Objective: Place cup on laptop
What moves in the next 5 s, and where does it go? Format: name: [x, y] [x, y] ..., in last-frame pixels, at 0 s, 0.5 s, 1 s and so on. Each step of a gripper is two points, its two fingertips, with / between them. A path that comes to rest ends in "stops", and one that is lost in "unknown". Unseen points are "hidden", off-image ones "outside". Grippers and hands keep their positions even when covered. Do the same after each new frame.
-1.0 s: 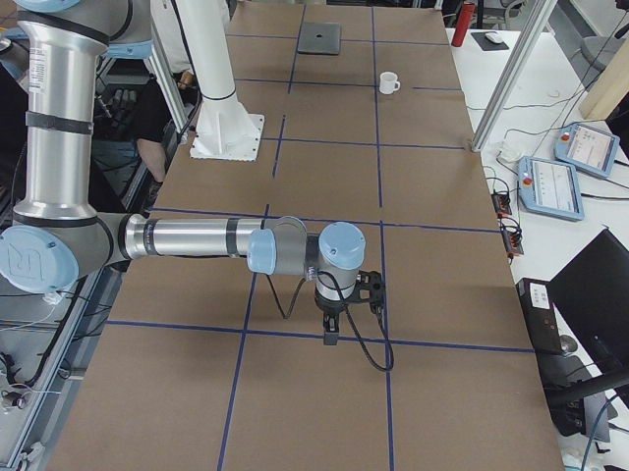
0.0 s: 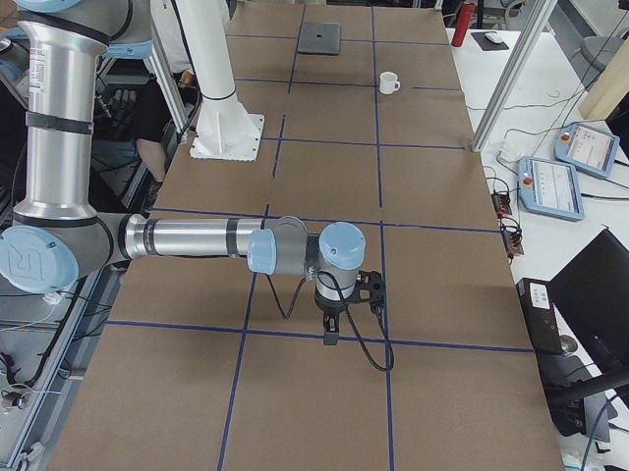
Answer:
white cup: [389, 83] [389, 83] [389, 83] [389, 83] [389, 83] [389, 83] [390, 72] [391, 57] [389, 44] [362, 32] [334, 20]
right gripper: outside [368, 12]/[368, 8] [381, 27]/[381, 23] [401, 52]/[401, 47] [401, 72]/[401, 67] [393, 91]/[393, 86] [395, 82]/[395, 77] [399, 67]/[399, 63] [399, 53]/[399, 50] [370, 41]/[370, 38] [342, 29]/[342, 26]

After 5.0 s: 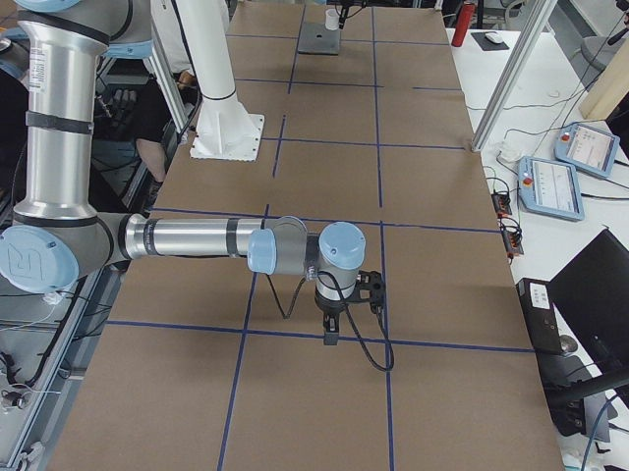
white cup: [333, 20] [327, 22] [322, 24] stops
right gripper: [341, 28]/[341, 26] [336, 29]/[336, 27] [331, 31]/[331, 28] [331, 32]/[331, 29] [330, 33]/[330, 30] [331, 30]/[331, 27] [333, 22]/[333, 18] [334, 18]/[334, 14] outside outside outside

